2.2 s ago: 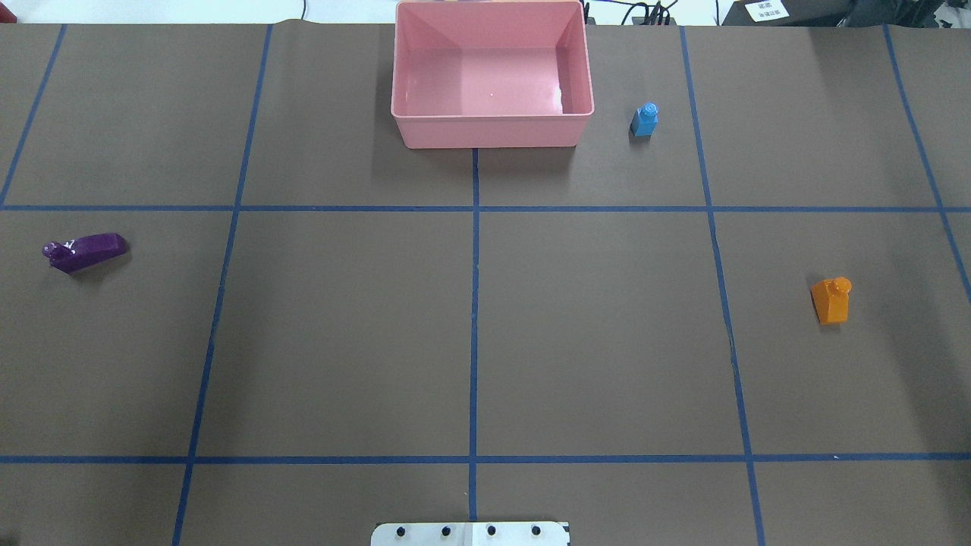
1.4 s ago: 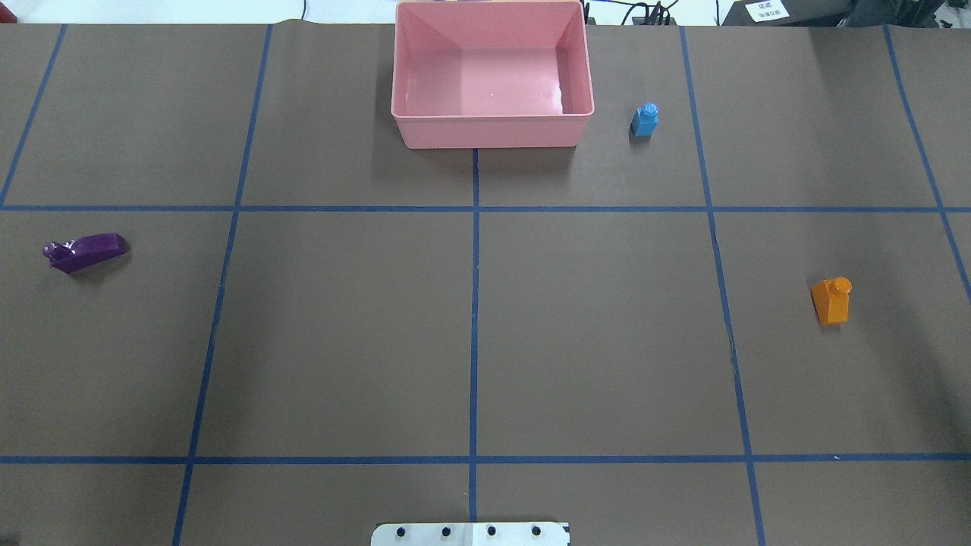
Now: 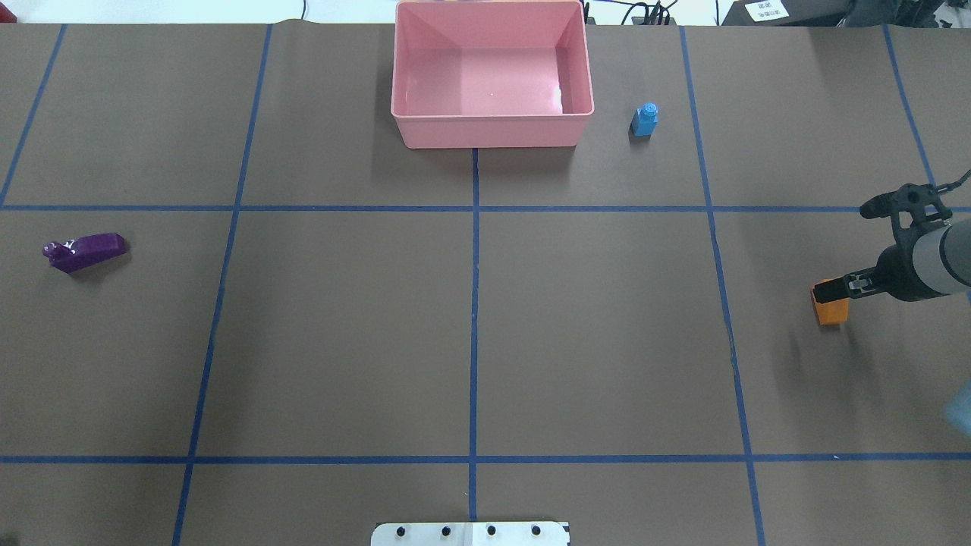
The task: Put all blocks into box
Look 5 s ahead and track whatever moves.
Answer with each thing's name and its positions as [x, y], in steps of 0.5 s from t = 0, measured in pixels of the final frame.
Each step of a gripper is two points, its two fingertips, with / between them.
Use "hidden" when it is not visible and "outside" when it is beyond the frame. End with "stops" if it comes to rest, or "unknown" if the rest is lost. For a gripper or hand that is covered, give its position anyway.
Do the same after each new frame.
orange block: [831, 300] [831, 300] [830, 300] [821, 282] [768, 201] [666, 116] [599, 86] [547, 70] [535, 77] [535, 90] [534, 100]
robot's right gripper: [819, 296]/[874, 284] [818, 301]/[871, 290] [812, 309]/[854, 301] [819, 295]/[839, 291] [772, 215]/[791, 213] [655, 113]/[677, 115] [557, 46]/[579, 48] [528, 60]/[548, 61] [517, 70]/[557, 70] [519, 42]/[572, 42] [538, 3]/[598, 1]

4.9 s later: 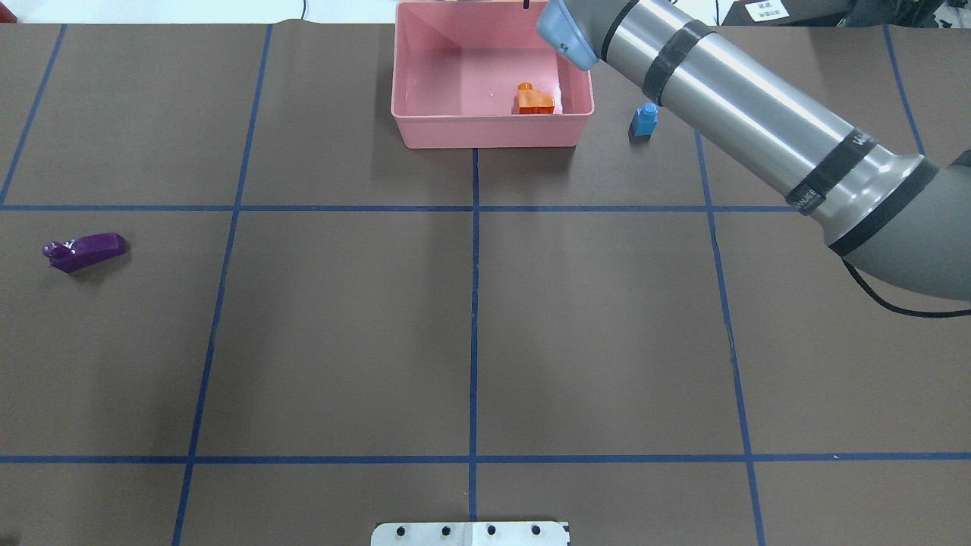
purple block: [85, 252] [85, 252] [85, 252] [85, 252] [85, 251] [86, 249] [108, 222] [194, 158] [325, 98] [417, 76] [436, 93]
robot's left gripper: outside outside [2, 228]/[34, 265] [34, 231]/[60, 269] [61, 236]/[83, 269] [74, 248]/[83, 262] [92, 228]/[107, 237] [180, 163]/[199, 161] [321, 99]/[341, 91] [411, 77]/[432, 70] [433, 80]/[455, 75]
robot's right gripper: [531, 7]/[590, 6] [617, 28]/[681, 23] [771, 120]/[841, 108] [840, 182]/[913, 167] [845, 189]/[919, 173] [842, 188]/[916, 172] [837, 185]/[910, 170] [824, 176]/[893, 161] [816, 173]/[882, 158] stops

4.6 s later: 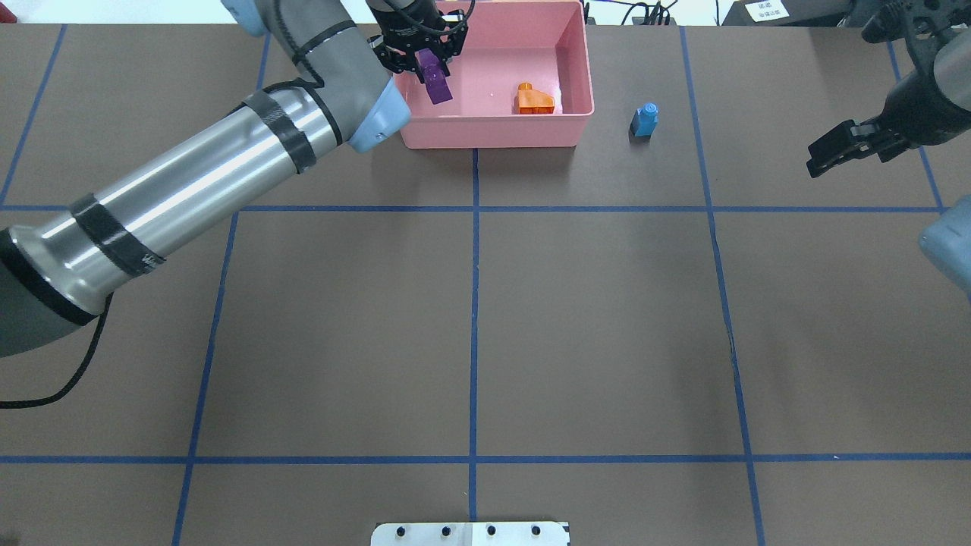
purple block: [434, 76] [437, 98] hidden [437, 102] stops
small blue block: [645, 120] [645, 120] [645, 120] [645, 120] [645, 120] [645, 120] [645, 120] [643, 117] [646, 76] [574, 7] [498, 28]
robot's left gripper: [424, 80]/[445, 74] [431, 79]/[453, 75] [419, 72]/[474, 62] [364, 97]/[423, 95] [223, 179]/[283, 188] [197, 197]/[257, 207] stops
robot's right gripper: [813, 171]/[879, 157] [808, 173]/[874, 158] [794, 167]/[859, 152] [751, 141]/[809, 129] [690, 120]/[741, 110] [630, 114]/[679, 107] [620, 119]/[665, 113] [632, 121]/[657, 117] [638, 77]/[657, 77] [564, 4]/[585, 7] [487, 34]/[508, 36]

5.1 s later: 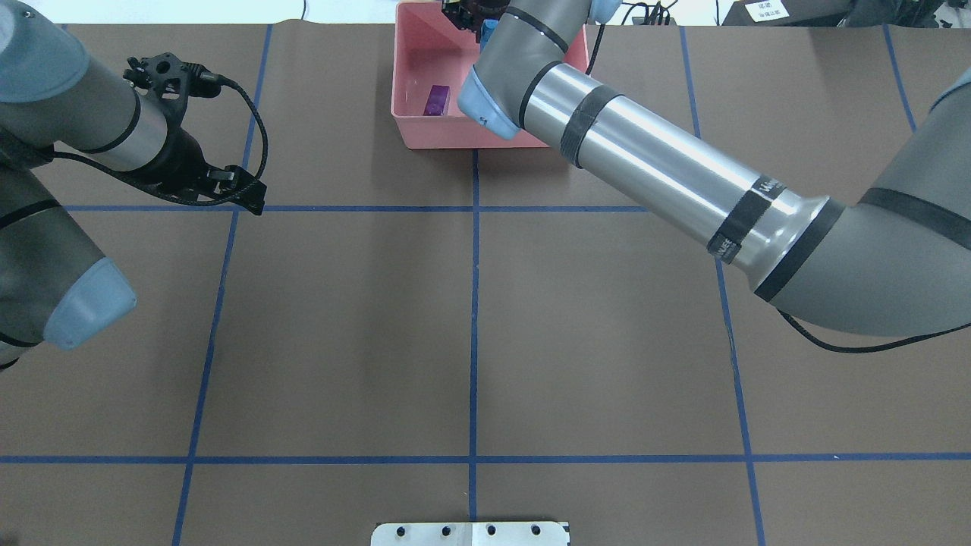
small blue block: [490, 30] [467, 80] [459, 98] stops
robot's left gripper: [200, 200]/[259, 210] [200, 201]/[259, 210] [197, 203]/[257, 212] [165, 222]/[226, 232] [92, 279]/[156, 288] [47, 385]/[113, 403] outside/[46, 485] outside outside outside outside
robot's right gripper: [484, 39]/[504, 41] [463, 67]/[484, 70] [441, 62]/[494, 69] [440, 41]/[499, 48] [521, 67]/[585, 73] [676, 143]/[745, 139] [827, 235]/[901, 223] [927, 288]/outside outside outside outside

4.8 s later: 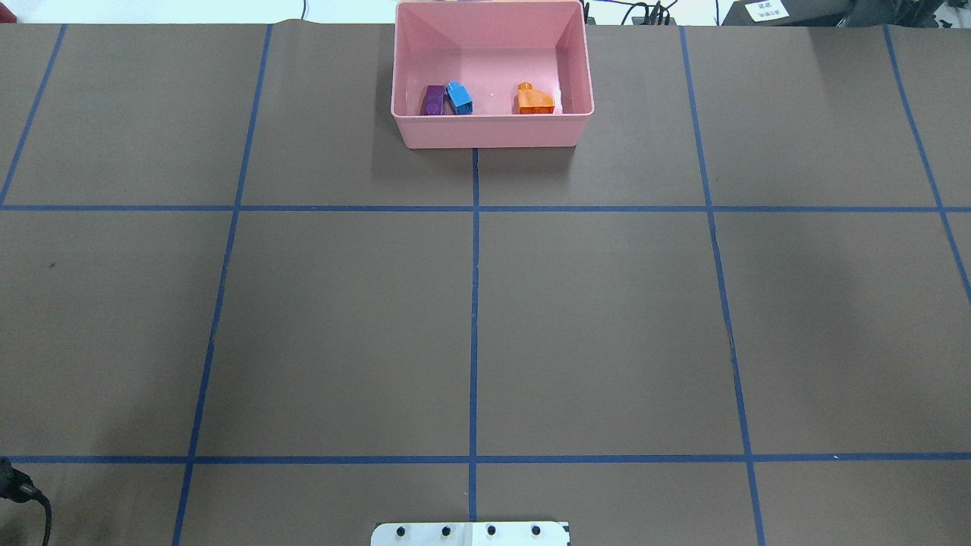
long blue block: hidden hidden hidden [17, 535] [109, 440] [222, 323] [334, 206] [395, 93] [444, 34] [472, 36] [490, 69]
robot's left gripper: outside outside outside outside [106, 471]/[129, 473] [214, 333]/[237, 329] [313, 195]/[338, 187] [383, 84]/[407, 75] [425, 22]/[447, 13] [448, 19]/[468, 10] [469, 39]/[498, 26]

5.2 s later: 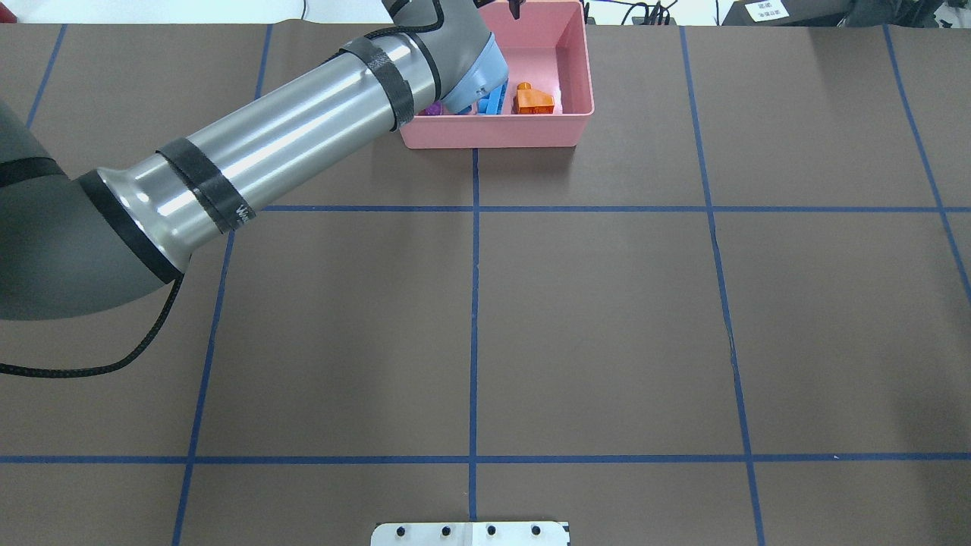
robot's left gripper: [464, 40]/[509, 20] [414, 42]/[476, 29] [213, 58]/[280, 69] outside/[12, 81] outside outside outside outside outside stops

